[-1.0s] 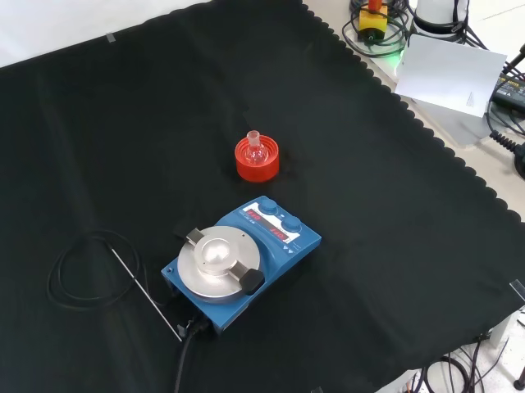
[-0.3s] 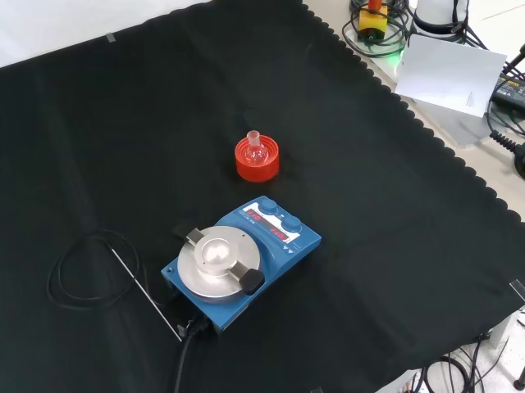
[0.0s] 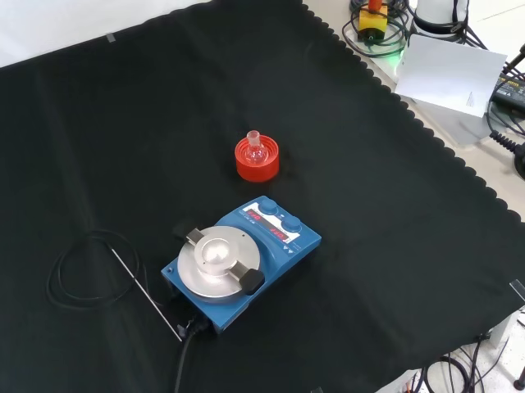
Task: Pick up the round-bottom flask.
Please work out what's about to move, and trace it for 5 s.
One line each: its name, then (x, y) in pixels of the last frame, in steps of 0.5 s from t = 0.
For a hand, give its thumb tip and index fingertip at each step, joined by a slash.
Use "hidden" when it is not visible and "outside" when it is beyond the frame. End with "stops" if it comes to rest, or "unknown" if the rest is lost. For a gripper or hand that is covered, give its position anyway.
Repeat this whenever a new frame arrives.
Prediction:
robot hand: outside outside (249, 11)/(203, 10) (259, 45)/(214, 44) (269, 80)/(224, 77) (274, 102)/(231, 99) (270, 113)/(228, 111) (269, 124)/(228, 123) (267, 133)/(230, 133) (267, 138)/(232, 138) (267, 140)/(235, 140)

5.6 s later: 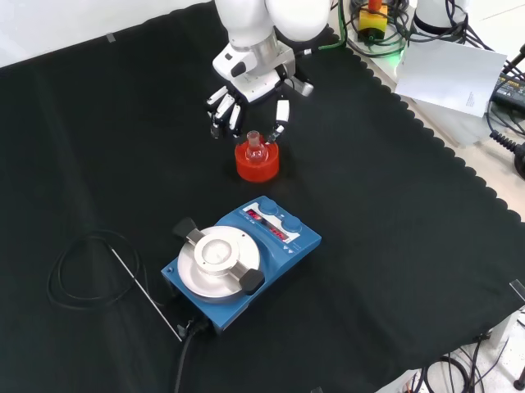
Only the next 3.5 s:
round-bottom glass flask: (256, 151) (256, 150) (256, 149) (256, 148) (256, 148) (256, 147) (255, 147) (253, 137)
robot hand: (267, 143)/(239, 142) (265, 142)/(238, 141) (264, 140)/(237, 140) (263, 139)/(236, 139) (264, 139)/(237, 139) (264, 139)/(238, 138) (265, 138)/(241, 138) (262, 129)/(239, 128)

